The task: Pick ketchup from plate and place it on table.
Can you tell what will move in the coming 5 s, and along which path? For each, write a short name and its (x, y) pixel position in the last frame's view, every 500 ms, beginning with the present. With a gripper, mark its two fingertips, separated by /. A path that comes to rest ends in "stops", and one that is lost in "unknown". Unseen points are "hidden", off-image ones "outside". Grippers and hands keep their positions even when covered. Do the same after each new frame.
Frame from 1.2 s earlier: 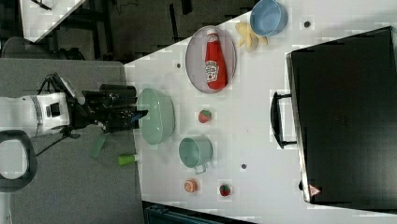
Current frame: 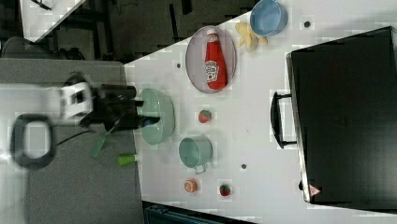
red ketchup bottle: (215, 61) (215, 61) (215, 61) (215, 61) (215, 60) (213, 57) (200, 56) (179, 61) (157, 66) (191, 94) (222, 114)
black robot gripper: (159, 119)/(143, 103) (184, 97)/(173, 90) (205, 80)/(198, 80) (218, 78)/(211, 78) (227, 76)/(220, 76) (225, 72)/(218, 73) (214, 73)/(207, 75) (194, 82)/(186, 83) (174, 90)/(165, 92) (204, 115)/(195, 115) (224, 131)/(213, 128)

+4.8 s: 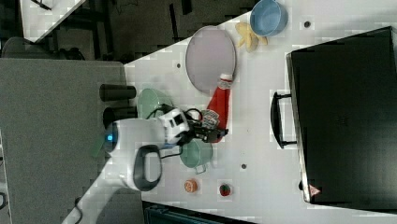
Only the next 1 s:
red ketchup bottle: (217, 113) (230, 116) (242, 120)
black robot gripper: (228, 132)/(219, 131) (218, 129)/(204, 123) (208, 126)/(190, 114)

